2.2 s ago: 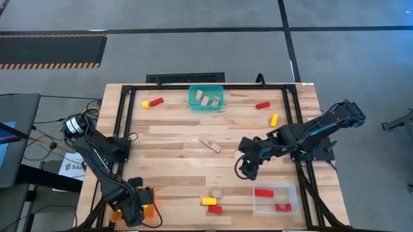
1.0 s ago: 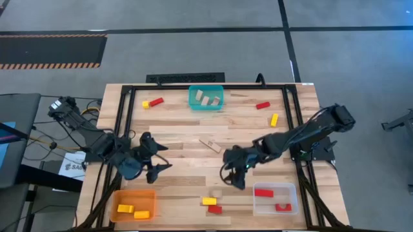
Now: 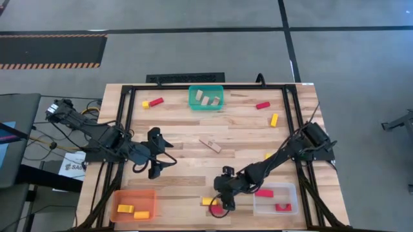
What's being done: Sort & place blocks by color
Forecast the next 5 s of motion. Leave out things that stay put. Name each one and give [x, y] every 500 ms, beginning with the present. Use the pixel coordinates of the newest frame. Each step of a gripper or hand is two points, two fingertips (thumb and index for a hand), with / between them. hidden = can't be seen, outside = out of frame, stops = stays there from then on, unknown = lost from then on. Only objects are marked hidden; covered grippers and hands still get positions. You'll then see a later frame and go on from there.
wooden cube: hidden hidden hidden [220, 101] [216, 98] [212, 96] stops
robot's left gripper: [173, 147]/[174, 163] [174, 145]/[175, 161] [173, 142]/[175, 158] [181, 147]/[184, 160] [189, 127]/[193, 139] [184, 131]/[190, 142] [182, 133]/[185, 147] [194, 157]/[190, 170] [193, 174]/[189, 189] [204, 187]/[205, 203] [206, 192]/[207, 207]
robot's right gripper: [217, 199]/[218, 187] [218, 194]/[219, 184] [218, 171]/[219, 166] [218, 107]/[220, 103] [212, 89]/[217, 84] [215, 91]/[222, 84] [243, 117]/[250, 108] [246, 149]/[253, 139] [241, 168]/[248, 158] [264, 184]/[267, 170] [265, 184]/[269, 171]

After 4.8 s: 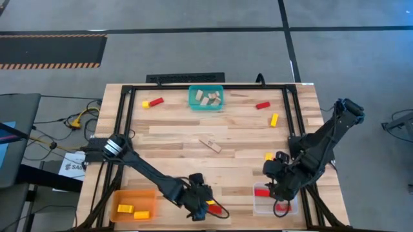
yellow cylinder block: [207, 201] [207, 201] hidden [161, 202] hidden hidden [143, 196] stops
flat yellow block: [274, 120] [274, 120] [274, 120] [274, 120] [274, 120] [274, 120] hidden hidden hidden [263, 126] [217, 153]
robot's left gripper: [207, 189]/[208, 205] [205, 193]/[206, 204] [199, 193]/[199, 198] [147, 203]/[148, 208] [137, 197]/[139, 204] [147, 182]/[147, 202] [170, 143]/[172, 162] [171, 124]/[178, 140] [172, 122]/[178, 137] [169, 129]/[176, 142] [155, 116]/[165, 126]
robot's right gripper: [266, 185]/[269, 171] [263, 182]/[267, 169] [260, 178]/[265, 165] [257, 175]/[263, 162] [252, 169]/[258, 156] [252, 163]/[259, 152] [266, 133]/[280, 130] [268, 119]/[280, 120] [268, 119]/[279, 121] [260, 123]/[263, 122] [216, 139]/[217, 137]

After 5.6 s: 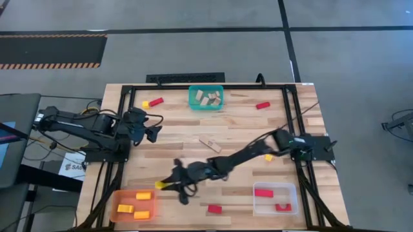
flat yellow block: [163, 185] [150, 192] [145, 201] [143, 208] [143, 208] [143, 208] [143, 208] [143, 208] hidden [142, 209] [140, 210]
robot's left gripper: [149, 119]/[161, 126] [148, 118]/[161, 126] [148, 117]/[161, 125] [147, 117]/[160, 124] [142, 105]/[157, 108] [140, 105]/[155, 105] [139, 104]/[153, 100] [148, 96]/[159, 96] [154, 92]/[161, 100] [157, 97]/[162, 106] [157, 100]/[159, 105]
robot's right gripper: [162, 189]/[162, 186] [144, 198]/[143, 194] [147, 205]/[145, 194] [164, 189]/[162, 176] [218, 153]/[216, 140] [241, 126]/[239, 116] [247, 118]/[246, 110] [243, 120]/[243, 113] [242, 120]/[242, 115] [242, 127]/[241, 121] [241, 126]/[241, 121]

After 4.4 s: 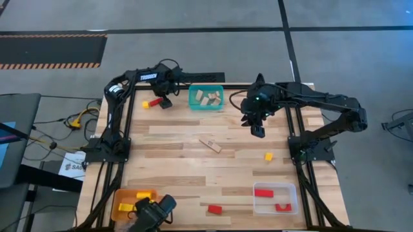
long red block: [156, 102] [156, 102] [161, 96] [185, 96] [209, 94] [215, 67] [220, 66] [225, 71] [234, 93] [256, 148] [258, 167]
robot's left gripper: [156, 96]/[160, 105] [157, 100]/[160, 106] [161, 95]/[162, 97] [190, 83]/[191, 84] [211, 98]/[211, 99] [210, 57]/[212, 58] [219, 62]/[220, 63] [224, 67]/[225, 69] [222, 75]/[224, 80] [198, 83]/[201, 90] [199, 82]/[202, 91]
robot's right gripper: [242, 126]/[241, 121] [241, 126]/[241, 121] [247, 131]/[247, 126] [233, 122]/[233, 117] [209, 107]/[209, 100] [225, 82]/[230, 74] [218, 81]/[228, 66] [221, 73]/[229, 64] [226, 84]/[227, 83] [258, 153]/[259, 151] [269, 199]/[270, 197]

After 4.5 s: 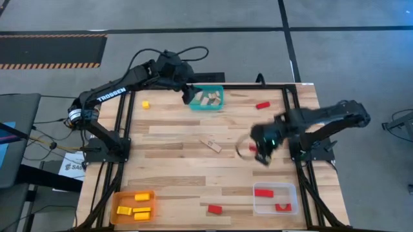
long red block: [256, 148] [258, 167] [261, 186] [262, 198] [262, 200] stops
wooden plank block: [210, 144] [210, 144] [210, 144] [210, 144] [210, 144] [210, 144] [210, 144] [211, 144] [210, 137] [207, 106] [202, 89]
robot's left gripper: [198, 83]/[201, 90] [199, 82]/[202, 91] [201, 85]/[203, 93] [202, 83]/[204, 91] [202, 92]/[204, 100] [194, 121]/[191, 130] [210, 136]/[205, 144] [214, 139]/[209, 146] [211, 142]/[209, 145] [214, 105]/[214, 108] [198, 92]/[199, 95]
robot's right gripper: [258, 153]/[259, 151] [269, 199]/[270, 197] [273, 203]/[275, 201] [273, 203]/[277, 196] [272, 195]/[275, 188] [247, 152]/[250, 143] [247, 156]/[250, 148] [249, 158]/[252, 151] [249, 158]/[252, 151] [254, 154]/[259, 147] [257, 145]/[264, 139]

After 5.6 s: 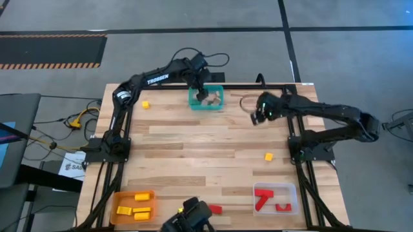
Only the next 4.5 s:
long red block: hidden [263, 105] [263, 105] [263, 105] [263, 105] [263, 104] [255, 106] [254, 108] [250, 112] [246, 116]
hand on the right: outside outside outside [284, 224]/[288, 217] [283, 225]/[287, 218] [282, 227]/[285, 220] outside [268, 229]/[272, 222] outside outside
robot's left gripper: [203, 87]/[207, 96] [197, 70]/[202, 81] [178, 71]/[184, 82] [173, 67]/[179, 78] [158, 79]/[166, 89] [153, 78]/[162, 87] [154, 77]/[162, 87] [155, 78]/[164, 88] stops
robot's right gripper: [256, 118]/[264, 115] [258, 106]/[266, 106] [258, 105]/[261, 98] [264, 110]/[264, 102] [262, 110]/[261, 104] [260, 108]/[259, 104] [249, 115]/[249, 108] [250, 115]/[248, 106] [253, 117]/[249, 109] [246, 118]/[245, 116]

